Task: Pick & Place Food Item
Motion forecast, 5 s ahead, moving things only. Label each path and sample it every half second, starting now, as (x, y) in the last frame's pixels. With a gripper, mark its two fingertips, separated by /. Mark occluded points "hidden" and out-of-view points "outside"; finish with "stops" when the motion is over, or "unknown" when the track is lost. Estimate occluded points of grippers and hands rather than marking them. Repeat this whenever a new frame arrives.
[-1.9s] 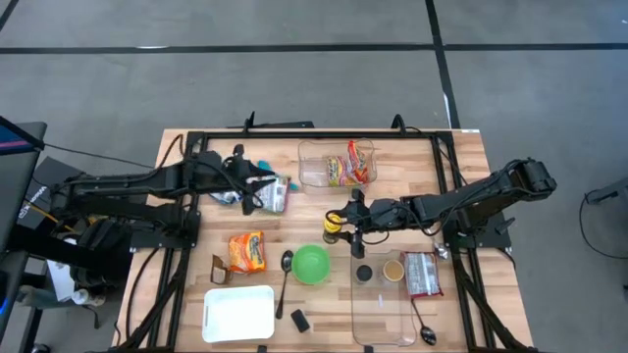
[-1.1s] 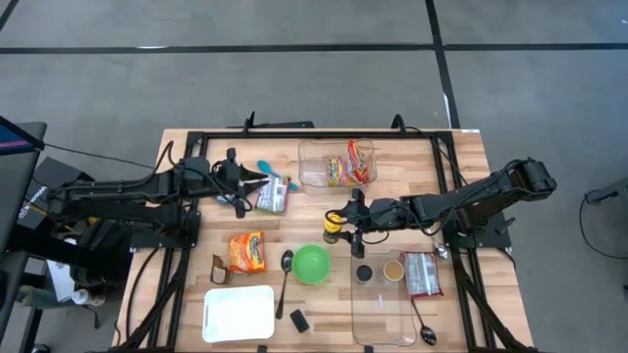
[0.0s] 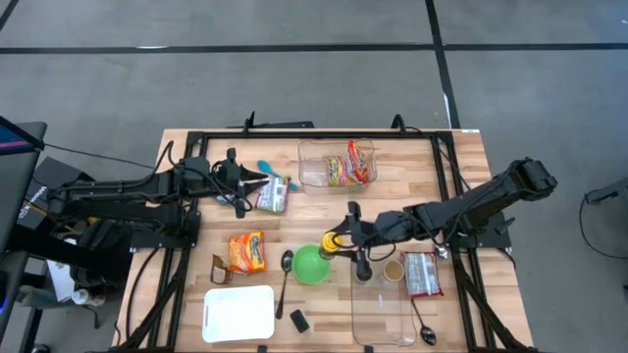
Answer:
jar with yellow lid: (330, 245) (330, 244) (347, 261) (363, 278) (375, 293) (370, 302) (368, 308) stops
robot's right gripper: (327, 251)/(325, 234) (328, 251)/(326, 235) (350, 275)/(346, 257) (372, 294)/(368, 276) (374, 304)/(371, 287) (367, 312)/(365, 295) (364, 317)/(363, 300) stops

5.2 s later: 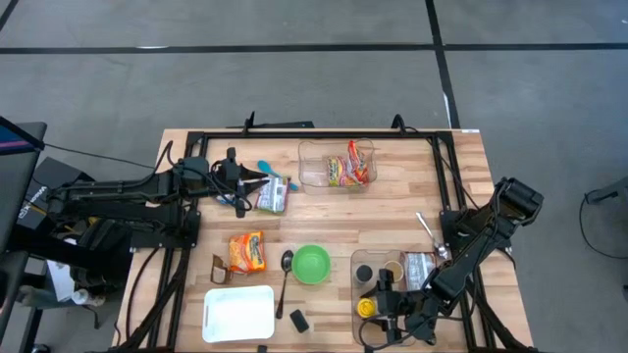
robot's left gripper: (269, 175)/(269, 180) (269, 175)/(269, 180) (269, 176)/(270, 180) (269, 175)/(269, 180) (269, 176)/(270, 180) (269, 175)/(269, 180) (269, 175)/(269, 180) (269, 169)/(270, 173) (270, 178)/(270, 182) (258, 198)/(259, 201) (253, 201)/(254, 205)
robot's right gripper: (363, 320)/(361, 299) (365, 319)/(363, 297) (368, 311)/(366, 288) (359, 274)/(360, 252) (354, 234)/(361, 215) (353, 220)/(360, 202) (363, 220)/(372, 205) (367, 218)/(376, 202) (366, 213)/(376, 198) stops

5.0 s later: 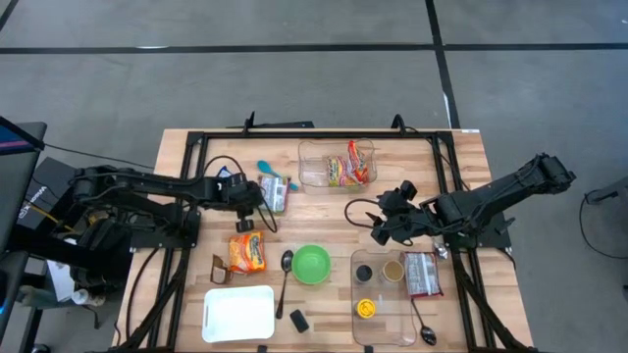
green and silver snack bag: (272, 194) (272, 194) (272, 194) (272, 194) (272, 194) (273, 194) (274, 193) (276, 190) (277, 185) (277, 174) (277, 159)
robot's left gripper: (253, 201)/(254, 205) (253, 201)/(254, 206) (252, 197)/(255, 209) (254, 202)/(256, 212) (257, 203)/(259, 210) (258, 205)/(258, 207) (259, 206)/(259, 206) (263, 201)/(263, 201) (268, 193)/(268, 193) (273, 178)/(273, 178) (268, 163)/(268, 163)

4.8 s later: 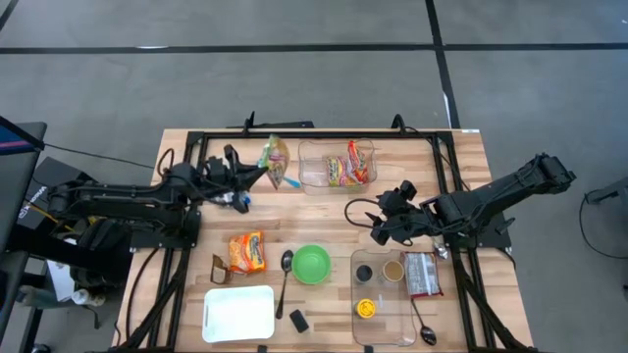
green and silver snack bag: (275, 161) (280, 157) (301, 156) (309, 155) (309, 156) (309, 158) (310, 160) (317, 166) (322, 170) stops
robot's left gripper: (268, 167)/(268, 167) (279, 160)/(279, 160) (306, 156)/(306, 156) (314, 159)/(314, 159) (313, 165)/(313, 165) (311, 168)/(311, 168) (310, 171)/(310, 171) (310, 170)/(311, 174) (312, 162)/(316, 170) (315, 163)/(316, 167) (310, 175)/(310, 175)

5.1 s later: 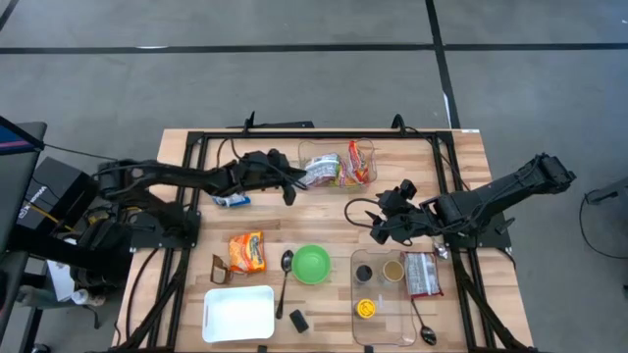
robot's left gripper: (306, 173)/(307, 173) (279, 174)/(279, 174) (268, 185)/(268, 185) (265, 191)/(265, 191) (268, 175)/(268, 175) (272, 186)/(273, 186) (282, 178)/(282, 178) (278, 164)/(278, 164) (280, 167)/(280, 167) (280, 170)/(280, 170) (279, 173)/(279, 173)
robot's right gripper: (366, 211)/(376, 196) (365, 211)/(376, 196) (365, 211)/(376, 196) (365, 211)/(375, 196) (365, 211)/(375, 196) (365, 211)/(375, 195) (364, 212)/(374, 196) (362, 214)/(371, 199) (356, 217)/(364, 200) stops

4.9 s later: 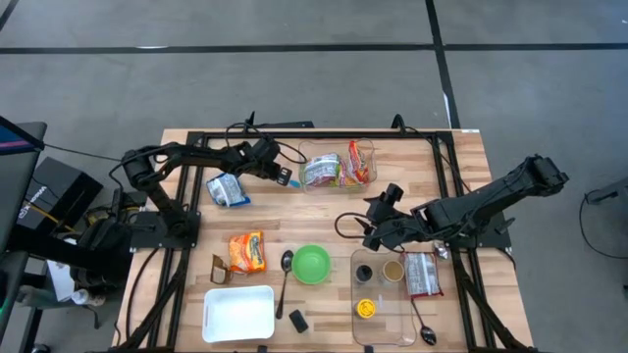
robot's left gripper: (279, 173)/(279, 173) (278, 170)/(278, 170) (279, 172)/(279, 172) (276, 175)/(276, 175) (281, 172)/(281, 172) (281, 175)/(281, 175) (280, 178)/(280, 178) (280, 183)/(280, 183) (279, 184)/(279, 184) (277, 182)/(277, 182) (270, 185)/(270, 185)

